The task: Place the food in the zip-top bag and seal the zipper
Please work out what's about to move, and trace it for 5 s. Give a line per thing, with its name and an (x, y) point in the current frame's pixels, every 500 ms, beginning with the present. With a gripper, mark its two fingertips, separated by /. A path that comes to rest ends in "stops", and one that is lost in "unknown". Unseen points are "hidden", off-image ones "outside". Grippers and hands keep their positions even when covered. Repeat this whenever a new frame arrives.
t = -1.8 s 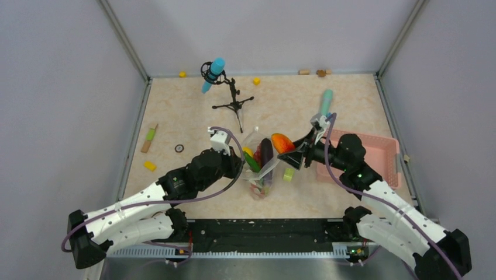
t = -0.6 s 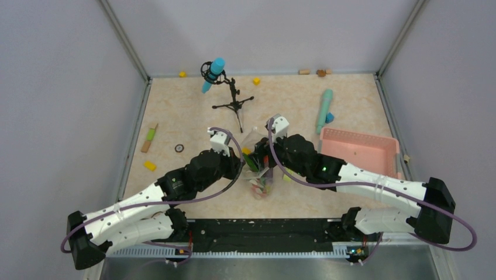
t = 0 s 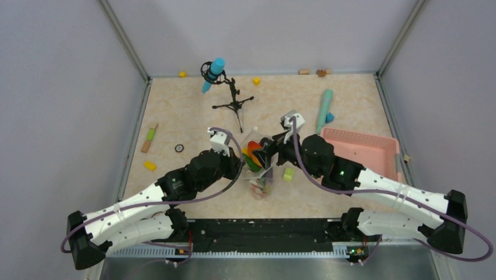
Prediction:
clear polka-dot zip-top bag: (260, 165) (260, 165) (258, 157) (257, 145) (257, 143) (254, 148) (255, 148) (255, 150) (256, 151) stops
red-orange mango: (256, 152) (256, 153) (255, 151) (252, 145) (253, 143) (250, 151) (251, 149) (250, 151) stops
dark purple eggplant: (267, 159) (267, 158) (262, 150) (255, 135) (249, 134) (248, 140) (250, 139) (250, 141) (252, 144) stops
green cucumber: (252, 162) (252, 163) (253, 161) (258, 154) (259, 150) (258, 158) (259, 156) (258, 159) (259, 162) (262, 160) (264, 155)
yellow toy fruit: (247, 154) (247, 154) (247, 154) (250, 155) (250, 154) (247, 159) (244, 160) (243, 161) (244, 163) (246, 165) (252, 170)
left gripper: (243, 161)/(243, 164) (243, 161)/(243, 164) (247, 158)/(248, 163) (261, 153)/(267, 161) (259, 158)/(272, 171) (215, 159)/(236, 166) (207, 157)/(227, 161) (219, 150)/(235, 156) (226, 141)/(236, 158) (231, 149)/(233, 153) (234, 152)/(235, 155)
right gripper: (263, 140)/(255, 154) (273, 142)/(273, 156) (268, 137)/(269, 147) (246, 117)/(247, 120) (244, 115)/(245, 117) (245, 121)/(245, 124) (250, 120)/(251, 122) (249, 124)/(250, 126) (248, 126)/(249, 128) (249, 127)/(249, 129) (255, 120)/(254, 133)

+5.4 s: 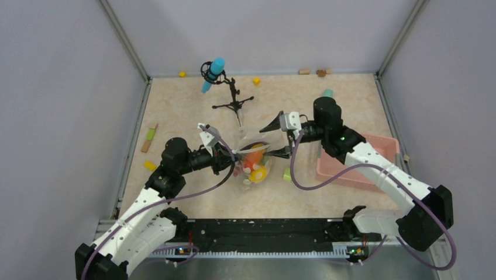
dark purple eggplant: (253, 149) (252, 151) (244, 151) (241, 151) (241, 150) (241, 150) (242, 150) (244, 151) (248, 151) (253, 151) (255, 152)
left gripper: (235, 154)/(236, 157) (235, 154)/(236, 157) (225, 153)/(236, 164) (219, 147)/(234, 160) (222, 143)/(232, 153) (225, 144)/(232, 151) (227, 145)/(233, 151) (231, 147)/(234, 150) (236, 150)/(237, 153) (239, 153)/(240, 156) (240, 155)/(241, 158)
right gripper: (260, 131)/(266, 154) (241, 148)/(252, 152) (246, 145)/(251, 148) (249, 143)/(251, 145) (249, 142)/(252, 144) (250, 142)/(252, 144) (250, 142)/(252, 144) (249, 141)/(251, 143) (248, 141)/(251, 146) (244, 143)/(250, 154) (239, 147)/(246, 157)

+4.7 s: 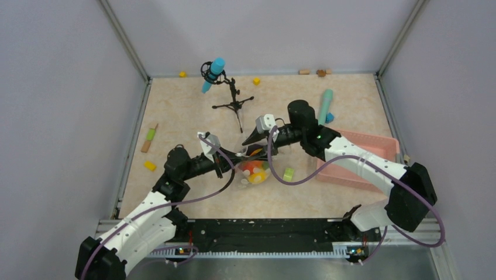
clear polka-dot zip-top bag: (254, 164) (254, 164) (255, 164) (253, 164) (251, 163) (250, 161) (249, 161) (248, 159) (247, 158) stops
red-orange mango: (252, 162) (252, 163) (250, 163) (249, 162) (248, 160) (246, 158) (245, 156) (244, 155) (242, 155) (239, 154) (236, 154)
dark purple eggplant: (255, 152) (255, 153) (255, 153) (253, 153) (252, 154) (250, 152) (249, 150) (248, 149) (247, 149) stops
green cucumber: (263, 163) (264, 163) (265, 161) (264, 159) (262, 158) (261, 157) (259, 155) (259, 155) (258, 153) (256, 152) (253, 152)
yellow toy fruit: (257, 176) (257, 176) (256, 177) (255, 176) (253, 174) (252, 172) (250, 171) (250, 171) (249, 170) (246, 169) (244, 169)
left gripper: (240, 155)/(241, 158) (240, 155)/(241, 158) (240, 154)/(240, 157) (237, 154)/(237, 157) (233, 155)/(233, 157) (229, 154)/(230, 156) (227, 152)/(228, 155) (225, 152)/(226, 155) (223, 152)/(224, 154) (220, 151)/(221, 153) (217, 151)/(218, 153)
right gripper: (242, 144)/(250, 157) (238, 150)/(244, 157) (238, 151)/(240, 155) (238, 148)/(240, 150) (240, 143)/(242, 145) (245, 139)/(246, 141) (250, 136)/(251, 139) (252, 134)/(253, 136) (254, 131)/(255, 134) (256, 128)/(257, 131) (257, 126)/(259, 129)

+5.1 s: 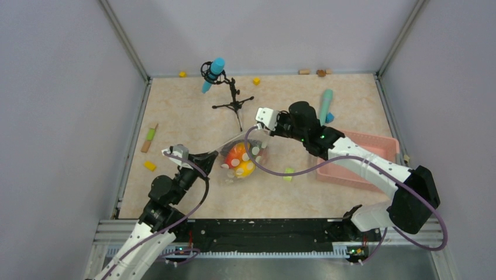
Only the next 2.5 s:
clear polka-dot zip-top bag: (243, 157) (238, 155) (221, 151) (202, 151) stops
red-orange mango: (236, 154) (231, 153) (210, 152) (187, 155) (184, 160) (184, 160)
dark purple eggplant: (243, 148) (238, 147) (221, 143) (202, 142) stops
green cucumber: (253, 152) (249, 151) (230, 151) (211, 154) stops
yellow toy fruit: (244, 169) (241, 167) (225, 159) (204, 153) (199, 155) (199, 155)
left gripper: (217, 151)/(218, 153) (209, 151)/(211, 154) (187, 155)/(191, 157) (163, 155)/(180, 158) (178, 130)/(199, 145) (177, 116)/(198, 137)
right gripper: (257, 126)/(259, 128) (267, 115)/(262, 133) (292, 93)/(272, 124) (318, 84)/(281, 99) (323, 82)/(295, 88) (325, 85)/(303, 86)

